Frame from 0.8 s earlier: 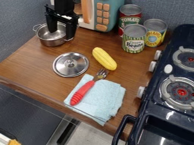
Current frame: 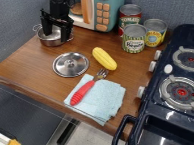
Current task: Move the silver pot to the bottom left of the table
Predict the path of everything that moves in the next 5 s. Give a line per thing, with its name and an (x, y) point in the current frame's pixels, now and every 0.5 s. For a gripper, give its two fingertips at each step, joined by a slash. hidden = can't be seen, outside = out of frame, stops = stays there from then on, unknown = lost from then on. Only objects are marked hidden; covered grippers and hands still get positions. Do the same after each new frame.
silver pot: (53, 34) (53, 34) (53, 34) (53, 36) (52, 37) (54, 38) (57, 40) (50, 42) (49, 44) (47, 45) (41, 43)
black robot gripper: (47, 35)/(64, 42) (41, 38)/(58, 41) (34, 41)/(53, 41) (33, 48)/(51, 42) (34, 52)/(49, 44) (35, 49)/(46, 44) (40, 47)/(45, 44) (33, 42)/(37, 41) (31, 43)/(35, 42) (29, 45)/(33, 43) (22, 41)/(26, 39)

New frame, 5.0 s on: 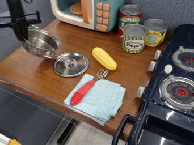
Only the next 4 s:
silver pot: (41, 43) (43, 39) (42, 40) (38, 47) (35, 51) (33, 53) (32, 54) stops
black robot gripper: (22, 41)/(26, 39) (23, 38)/(27, 36) (22, 38)/(27, 37) (19, 46)/(23, 44) (15, 52)/(19, 50) (11, 52)/(21, 51) (8, 53)/(23, 51) (12, 41)/(35, 38) (26, 25)/(48, 28)

